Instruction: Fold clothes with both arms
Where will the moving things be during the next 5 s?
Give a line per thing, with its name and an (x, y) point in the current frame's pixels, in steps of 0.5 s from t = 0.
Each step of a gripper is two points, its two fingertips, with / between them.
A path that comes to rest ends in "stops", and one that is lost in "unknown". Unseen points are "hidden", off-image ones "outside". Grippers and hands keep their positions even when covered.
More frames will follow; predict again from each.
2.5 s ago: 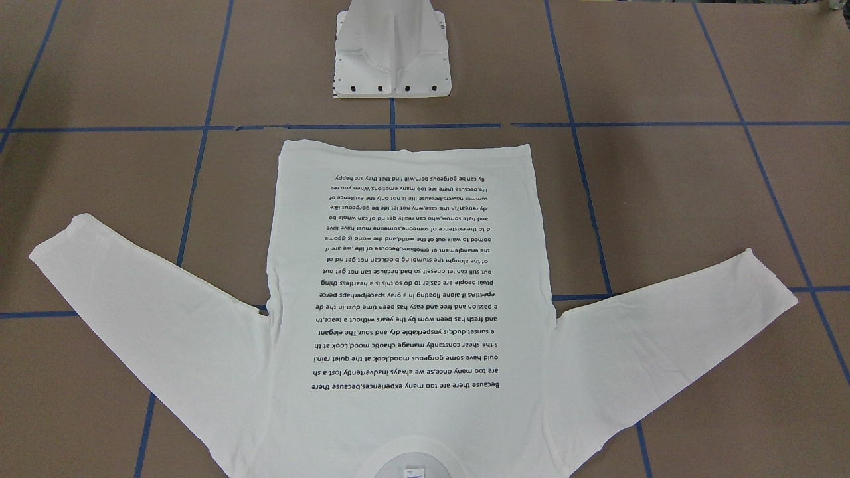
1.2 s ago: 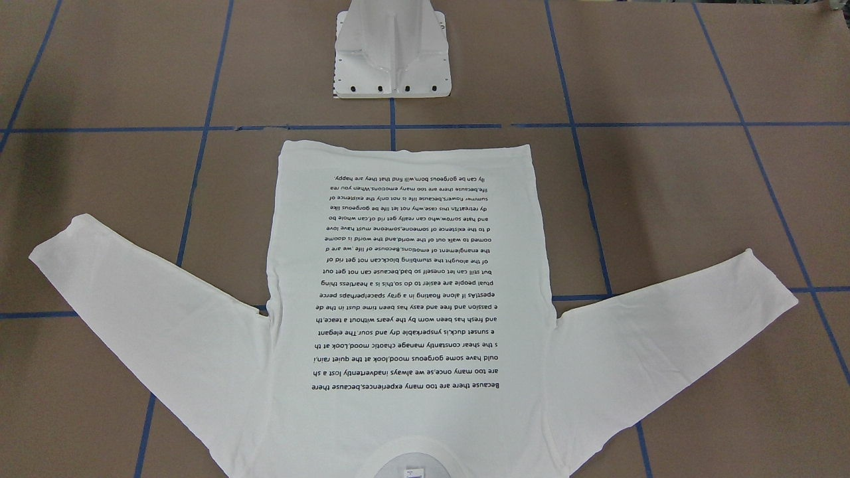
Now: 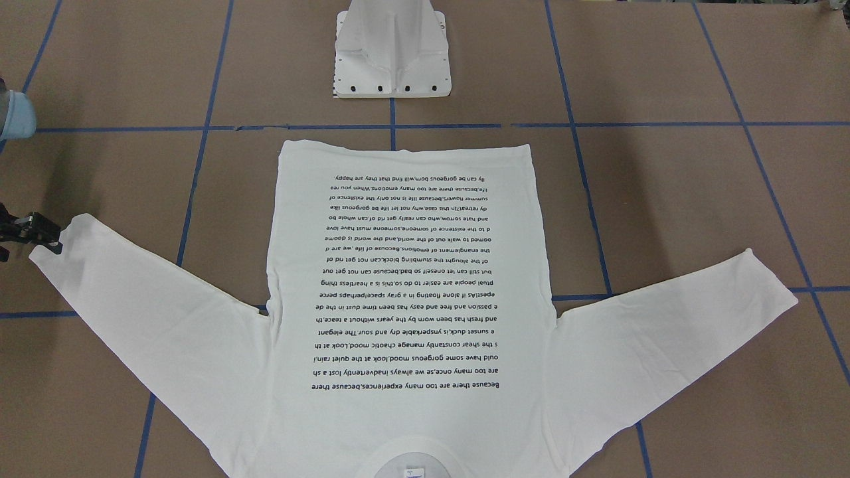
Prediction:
white long-sleeved shirt with black text: (409, 335) (409, 335) (409, 335) (412, 335) (419, 336) (428, 338) (434, 338) (440, 338) stops
robot's left gripper: outside outside outside outside outside outside outside outside outside outside outside/(834, 253)
robot's right gripper: (59, 250)/(9, 258) (61, 259)/(25, 264) (53, 260)/(51, 261) (87, 250)/(86, 250) (166, 273)/(164, 273) (306, 317)/(305, 317) (472, 312)/(470, 312) (489, 304)/(488, 304) (529, 315)/(526, 316) (576, 304)/(534, 321) (546, 286)/(487, 300)

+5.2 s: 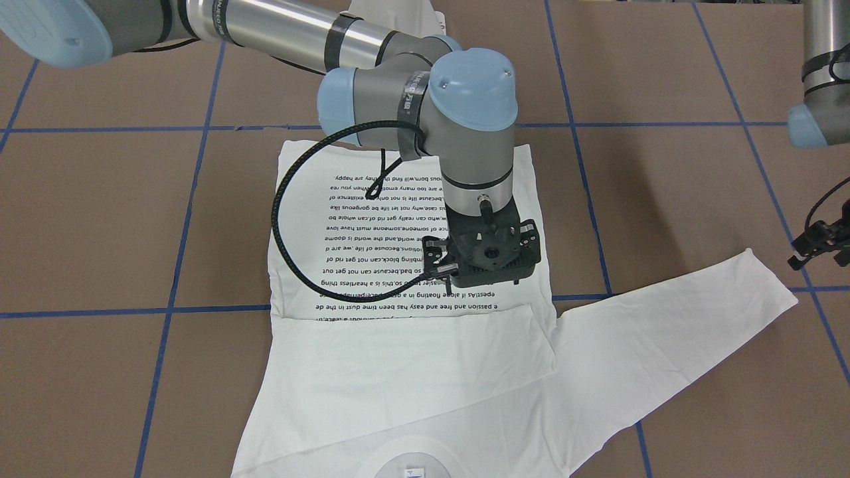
white long-sleeved shirt with black text: (444, 337) (444, 337) (444, 337) (444, 337) (444, 337) (446, 337) (448, 336) (445, 336) (436, 335) (425, 334) (418, 332)
robot's left gripper: (840, 263)/(796, 266) (798, 280)/(758, 285) (804, 283)/(764, 289) (800, 284)/(763, 290) (795, 283)/(756, 289) (788, 286)/(758, 290) (775, 290)/(764, 291) (757, 292)/(756, 292) (723, 320)/(722, 320) (631, 349)/(630, 349) (465, 331)/(463, 331)
robot's right gripper: (514, 281)/(454, 291) (426, 277)/(360, 278) (343, 260)/(275, 262) (327, 252)/(259, 255) (321, 250)/(254, 253) (321, 245)/(253, 249) (318, 243)/(250, 247) (295, 232)/(229, 236) (233, 221)/(169, 223) (164, 214)/(102, 215) (139, 209)/(79, 211)

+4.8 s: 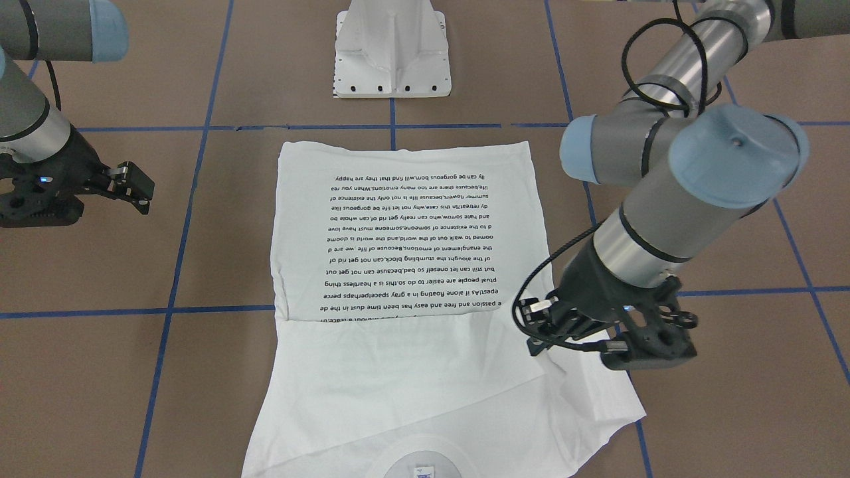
robot's left gripper: (537, 348)/(536, 348) (421, 309)/(419, 309) (379, 282)/(377, 282) (361, 279)/(359, 279) (341, 279)/(340, 279) (301, 269)/(280, 268) (335, 278)/(281, 276) (422, 283)/(373, 282) (524, 221)/(478, 216) (574, 173)/(529, 165) (577, 168)/(532, 160)
robot's right gripper: (145, 210)/(85, 212) (138, 209)/(78, 211) (138, 210)/(78, 212) (137, 210)/(77, 212) (137, 210)/(77, 212) (138, 210)/(78, 212) (144, 209)/(85, 212) (195, 199)/(141, 202) (244, 165)/(194, 168) (288, 138)/(242, 138) (299, 137)/(255, 136)

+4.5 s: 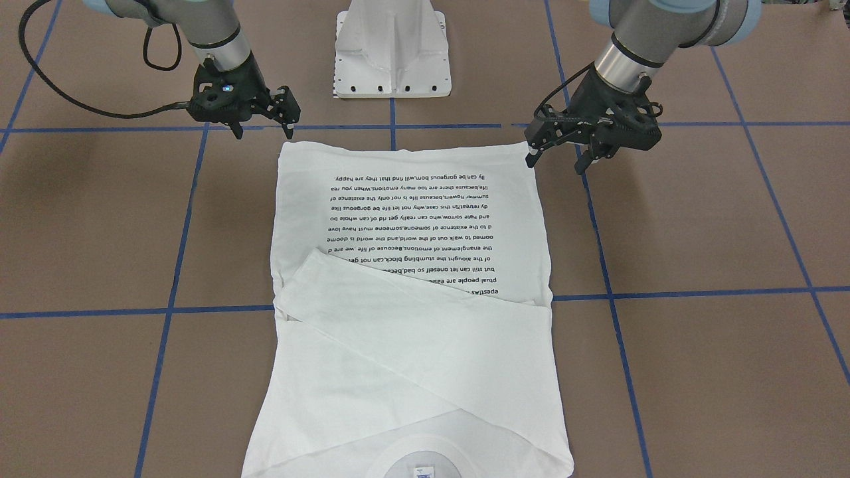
robot's right gripper: (288, 138)/(242, 138) (299, 137)/(255, 136) (297, 145)/(253, 143) (303, 143)/(260, 142) (308, 146)/(266, 146) (304, 149)/(264, 148) (299, 152)/(259, 150) (300, 156)/(260, 153) (300, 156)/(264, 153) stops

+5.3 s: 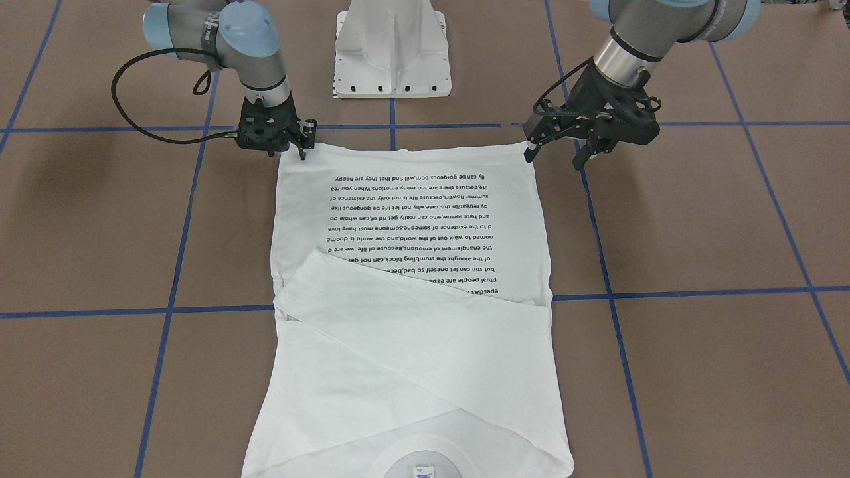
robot's left gripper: (573, 167)/(528, 160) (573, 167)/(528, 160) (573, 167)/(528, 160) (568, 161)/(526, 157) (558, 151)/(520, 152) (540, 159)/(504, 163) (544, 161)/(508, 166) (542, 155)/(507, 160) (537, 154)/(505, 158) (530, 155)/(507, 158) (522, 156)/(511, 157)
robot's right gripper: (303, 158)/(272, 155) (292, 157)/(287, 156) (291, 154)/(290, 154) (299, 143)/(298, 143) stops

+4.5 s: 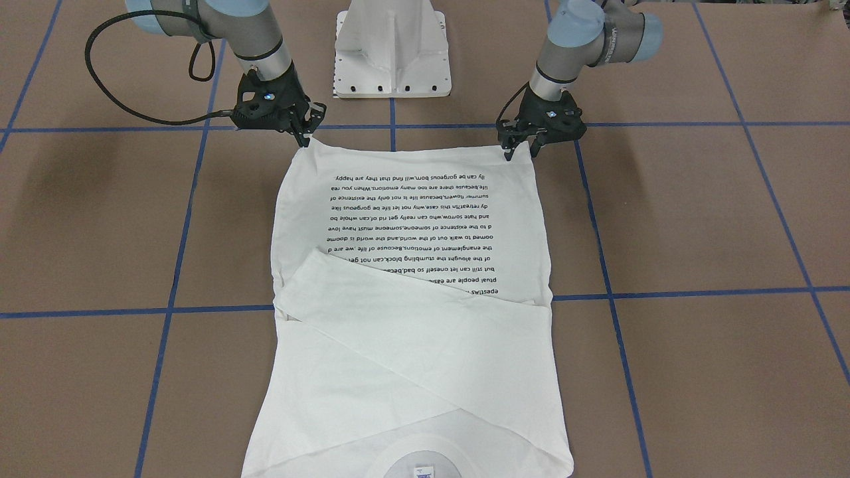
white long-sleeved shirt with black text: (412, 325) (412, 324) (412, 322) (411, 307) (407, 253) (403, 200) (404, 209) (406, 233) (408, 252) (409, 263) (410, 267)
robot's left gripper: (530, 155)/(507, 158) (522, 156)/(511, 157) (515, 152)/(513, 152) (511, 128)/(510, 128) (488, 62)/(487, 62) (498, 19)/(496, 19) (501, 40)/(500, 40) (531, 108)/(529, 108) (544, 169)/(542, 169) (564, 231)/(562, 231) (575, 264)/(573, 264)
robot's right gripper: (306, 145)/(305, 145) (305, 146)/(304, 146) (304, 146)/(303, 146) (301, 125)/(300, 126) (278, 65)/(277, 65) (267, 22)/(266, 23) (278, 57)/(277, 57) (267, 115)/(266, 115) (262, 186)/(261, 186) (260, 233)/(259, 233) (254, 261)/(253, 261)

